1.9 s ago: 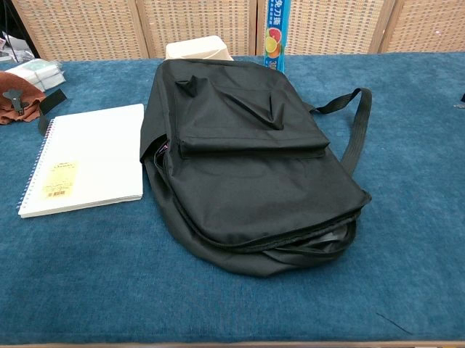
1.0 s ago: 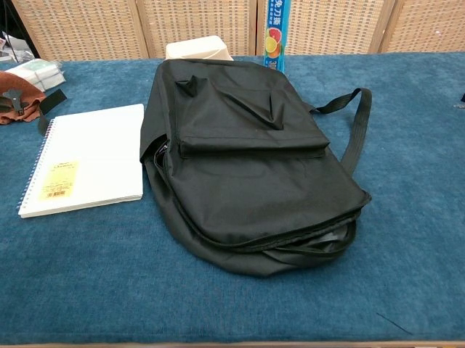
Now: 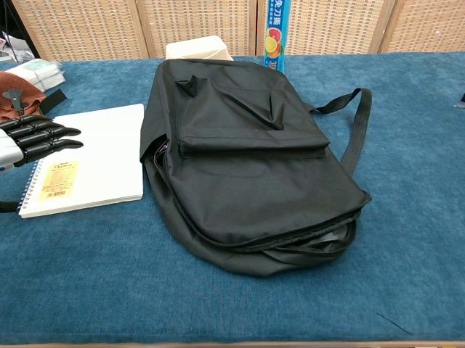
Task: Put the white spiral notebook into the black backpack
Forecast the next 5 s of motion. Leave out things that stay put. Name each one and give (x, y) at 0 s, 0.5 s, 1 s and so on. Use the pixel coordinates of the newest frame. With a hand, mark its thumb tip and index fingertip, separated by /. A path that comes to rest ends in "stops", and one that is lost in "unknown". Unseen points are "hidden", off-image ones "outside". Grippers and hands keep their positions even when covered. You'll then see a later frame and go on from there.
white spiral notebook: (89, 159) (92, 157) (96, 155) (97, 145) (97, 138) (93, 135) (78, 110) (57, 56) (40, 39) (34, 40) (33, 46)
left robot hand: (27, 207)/(84, 145) (36, 207)/(97, 150) (44, 207)/(107, 152) (44, 170)/(95, 138) (47, 158)/(102, 137) (49, 149)/(87, 148) (28, 91)/(68, 91) (6, 31)/(29, 19) outside outside outside
right robot hand: outside outside outside outside outside outside outside (464, 214)/(448, 123) (441, 231)/(376, 141) (380, 243)/(306, 159) (338, 240)/(280, 169)

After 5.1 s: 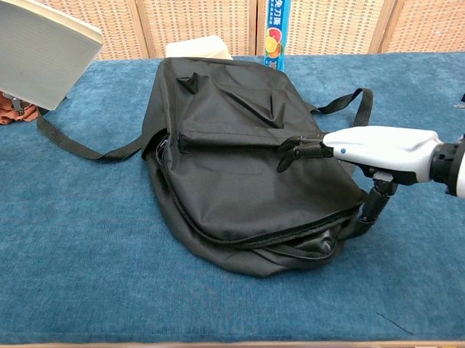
white spiral notebook: (33, 48) (33, 51) (33, 52) (41, 46) (60, 48) (91, 45) (189, 80) (258, 128) (280, 163) (269, 176) (266, 162)
black backpack: (248, 166) (246, 166) (246, 166) (245, 165) (247, 158) (250, 156) (249, 159) (249, 159) (250, 157) (248, 146) (247, 147)
left robot hand: outside outside outside outside outside outside (0, 36)/(65, 7) (102, 88)/(207, 78) (186, 139)/(253, 129) (205, 165)/(254, 158) (217, 155)/(257, 146)
right robot hand: (334, 238)/(278, 171) (314, 227)/(273, 168) (302, 186)/(289, 174) (287, 150)/(277, 135) (268, 76)/(264, 65) (286, 69)/(282, 58) (289, 74)/(283, 64) (278, 72)/(275, 62) (275, 63)/(272, 54) (274, 64)/(272, 55) (280, 76)/(277, 65)

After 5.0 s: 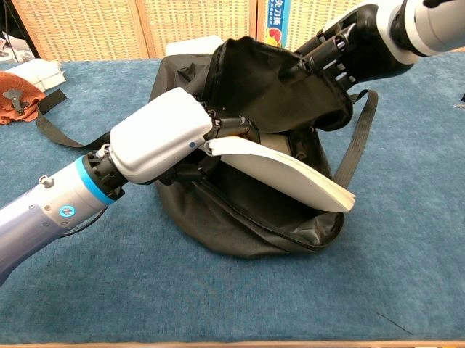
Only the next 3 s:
white spiral notebook: (266, 162) (262, 155) (255, 137) (250, 134) (246, 144) stops
left robot hand: (217, 155)/(257, 146) (226, 157)/(259, 148) (224, 150)/(255, 138) (213, 163)/(250, 133) (178, 191)/(228, 113) (101, 161)/(138, 62) (50, 125)/(61, 40)
right robot hand: (280, 76)/(277, 65) (277, 79)/(274, 68) (288, 73)/(284, 61) (301, 67)/(294, 57) (318, 62)/(313, 52) (330, 82)/(315, 71) (327, 106)/(299, 94)

